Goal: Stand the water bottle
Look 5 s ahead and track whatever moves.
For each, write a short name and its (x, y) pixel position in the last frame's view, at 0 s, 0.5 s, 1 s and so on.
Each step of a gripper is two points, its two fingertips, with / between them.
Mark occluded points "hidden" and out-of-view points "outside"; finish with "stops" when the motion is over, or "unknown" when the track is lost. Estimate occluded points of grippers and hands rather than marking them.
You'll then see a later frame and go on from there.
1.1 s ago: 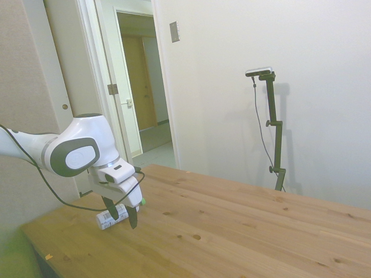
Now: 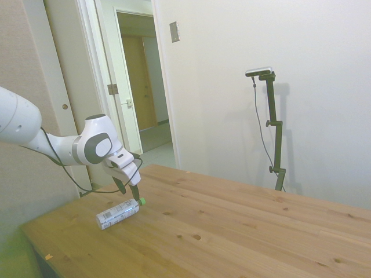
water bottle with green cap: (119, 213) (119, 213) (119, 213) (119, 213) (119, 213) (119, 213) (121, 212) (133, 197) (152, 188) (168, 186) (182, 185)
gripper: (137, 198)/(126, 192) (141, 202)/(131, 195) (146, 205)/(137, 198) (149, 206)/(140, 199) (149, 204)/(142, 199) (147, 203)/(145, 201) (148, 200)/(146, 198) (149, 176)/(146, 175) (156, 161)/(154, 160) (177, 155)/(175, 154) (191, 156)/(189, 155)

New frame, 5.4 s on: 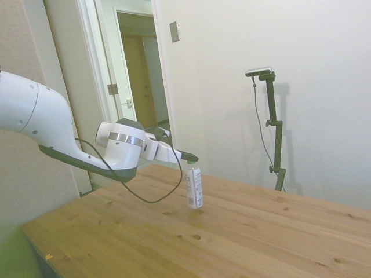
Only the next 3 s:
gripper: (195, 159)/(193, 157) (199, 165)/(197, 163) (201, 166)/(198, 164) (202, 162)/(197, 158) (186, 175)/(177, 168) (167, 199)/(156, 192) unknown

